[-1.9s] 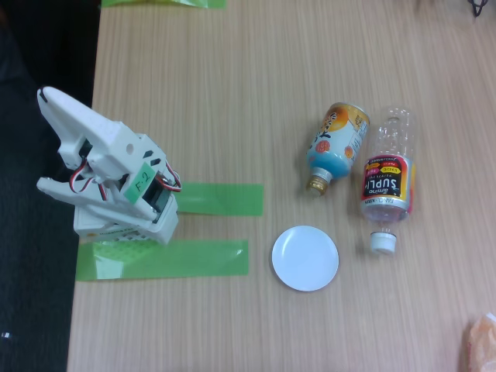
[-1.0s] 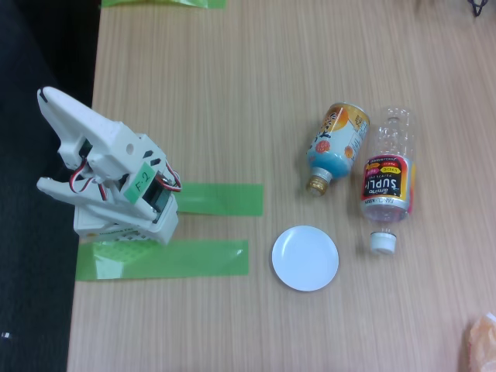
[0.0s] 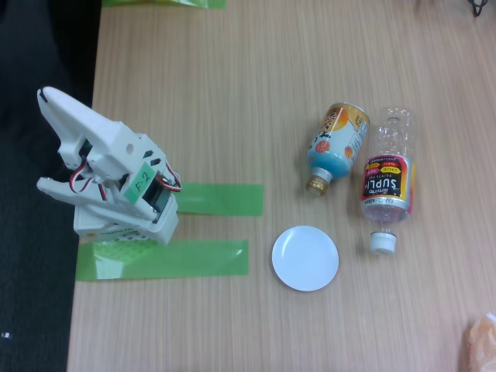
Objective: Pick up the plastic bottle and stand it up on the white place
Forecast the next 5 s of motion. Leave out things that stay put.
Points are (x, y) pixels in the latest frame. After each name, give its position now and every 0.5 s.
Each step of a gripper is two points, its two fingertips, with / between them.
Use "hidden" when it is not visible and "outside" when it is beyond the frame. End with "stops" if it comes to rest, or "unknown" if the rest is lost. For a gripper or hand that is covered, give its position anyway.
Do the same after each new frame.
gripper: (42, 89)/(42, 89) (48, 89)/(48, 89) (209, 101)/(178, 74) (360, 136)/(381, 103) (375, 202)/(412, 195) (368, 220)/(403, 223) (360, 229)/(392, 234) (366, 246)/(398, 250) (364, 251)/(396, 255) stops

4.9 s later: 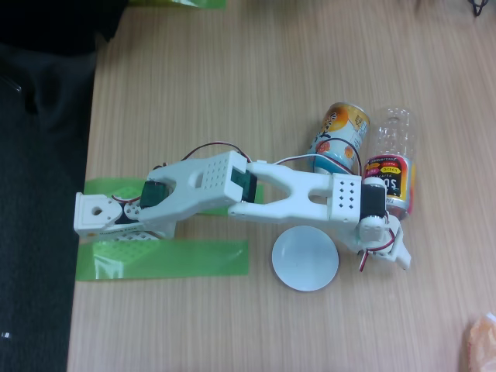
clear plastic bottle with white cap: (390, 177) (390, 177) (390, 177) (390, 177) (390, 177) (390, 177) (390, 177) (393, 177) (397, 170) (407, 154) (417, 131)
gripper: (361, 251)/(393, 255) (361, 251)/(393, 255) (361, 251)/(393, 255) (361, 248)/(393, 251) (371, 237)/(403, 239) (371, 238)/(403, 239) (370, 237)/(398, 239) (370, 237)/(386, 238) (370, 232)/(387, 233) (381, 215)/(399, 215) (390, 203)/(409, 202)

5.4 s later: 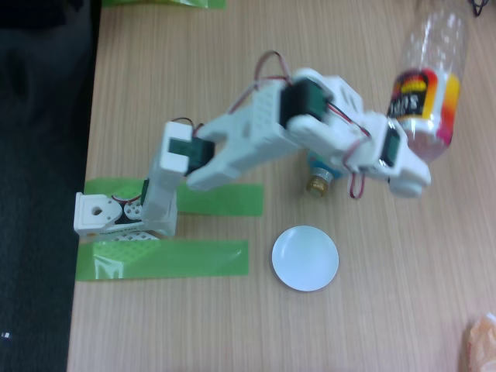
clear plastic bottle with white cap: (425, 98) (415, 83) (396, 97) (366, 136) (334, 181) (331, 182) (328, 183) (327, 195) (319, 231) (301, 242) (298, 233)
gripper: (397, 179)/(416, 175) (383, 164)/(402, 159) (399, 159)/(412, 145) (344, 249)/(351, 230) (277, 202)/(277, 177) (273, 198)/(274, 172) (267, 191)/(268, 164) (267, 191)/(269, 164) (290, 222)/(295, 199) (281, 222)/(288, 199) (288, 207)/(293, 185)

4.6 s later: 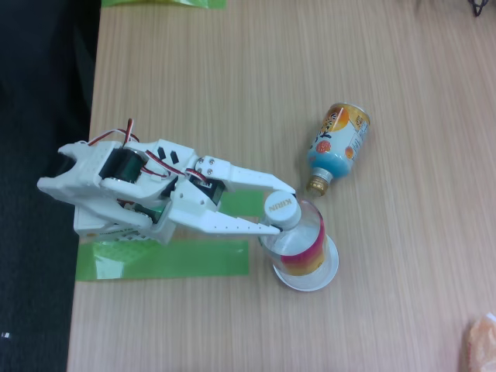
clear plastic bottle with white cap: (297, 243) (298, 230) (298, 228) (298, 228) (298, 228) (298, 232) (298, 235) (297, 236) (302, 233) (302, 237) (305, 232)
gripper: (281, 223)/(289, 201) (287, 208)/(293, 186) (288, 207)/(293, 185) (288, 207)/(293, 185) (288, 207)/(293, 185) (291, 212)/(296, 191) (294, 219)/(299, 198) (294, 220)/(299, 199) (294, 214)/(299, 193) (299, 222)/(304, 202) (299, 222)/(307, 191)

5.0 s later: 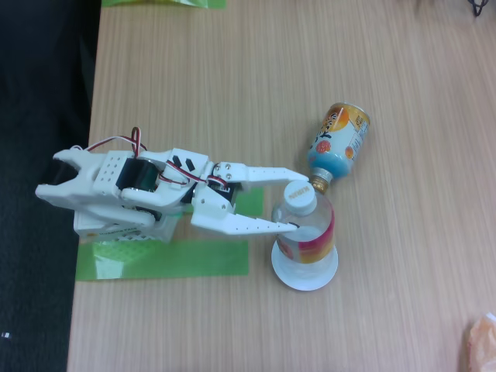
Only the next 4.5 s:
clear plastic bottle with white cap: (305, 232) (323, 236) (318, 231) (318, 229) (319, 228) (319, 229) stops
gripper: (299, 222)/(307, 191) (299, 222)/(308, 186) (282, 210)/(298, 148) (236, 149)/(214, 67) (71, 70)/(46, 60) (33, 71)/(22, 73) (45, 87)/(34, 90) (34, 95)/(26, 97) (35, 96)/(35, 96) (35, 96)/(35, 96)

